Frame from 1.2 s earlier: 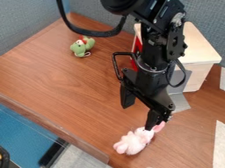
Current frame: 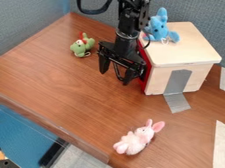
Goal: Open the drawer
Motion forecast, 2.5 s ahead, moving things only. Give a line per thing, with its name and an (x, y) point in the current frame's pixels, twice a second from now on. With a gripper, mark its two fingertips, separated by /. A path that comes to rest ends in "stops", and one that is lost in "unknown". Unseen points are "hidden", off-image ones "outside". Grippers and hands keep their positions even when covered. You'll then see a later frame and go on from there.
wooden drawer with red front: (165, 61) (165, 61) (165, 61) (159, 61) (137, 63) (123, 65)
black robot gripper: (103, 73)/(125, 85) (99, 65)/(122, 75) (102, 71)/(120, 77) (100, 75)/(113, 79) (75, 76)/(89, 80) (60, 80)/(76, 85)

